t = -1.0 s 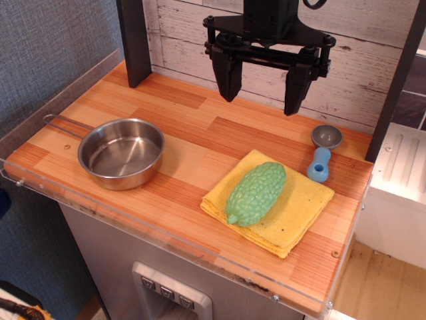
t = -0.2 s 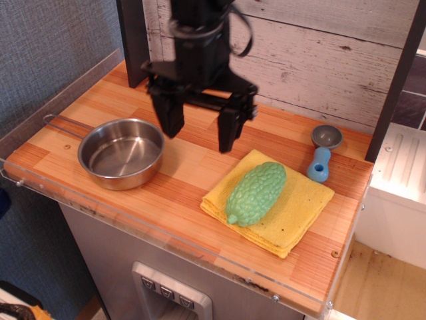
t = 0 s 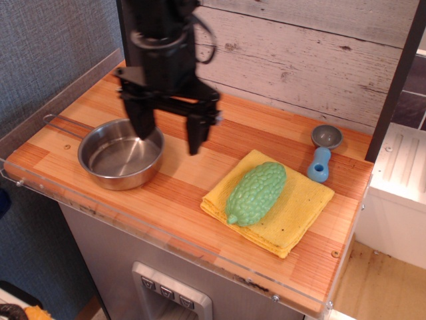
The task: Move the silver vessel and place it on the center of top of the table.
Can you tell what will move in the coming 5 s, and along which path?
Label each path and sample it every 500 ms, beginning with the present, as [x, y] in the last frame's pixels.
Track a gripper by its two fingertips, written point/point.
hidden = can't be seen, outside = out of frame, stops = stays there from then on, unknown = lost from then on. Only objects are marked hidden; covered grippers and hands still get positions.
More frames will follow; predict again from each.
silver pan with wire handle: [120, 153] [120, 153] [120, 153] [149, 130] [178, 106] [207, 83] [220, 93] [205, 109] [202, 105] [206, 106] [210, 106]
black robot gripper: [144, 139]/[193, 155] [130, 158]/[173, 174] [138, 177]/[177, 191] [168, 154]/[197, 165] [199, 131]/[217, 139] [229, 109]/[238, 113] [244, 117]/[250, 121] [229, 131]/[235, 135] [226, 129]/[234, 132] [215, 100]/[239, 108] [204, 71]/[244, 85]

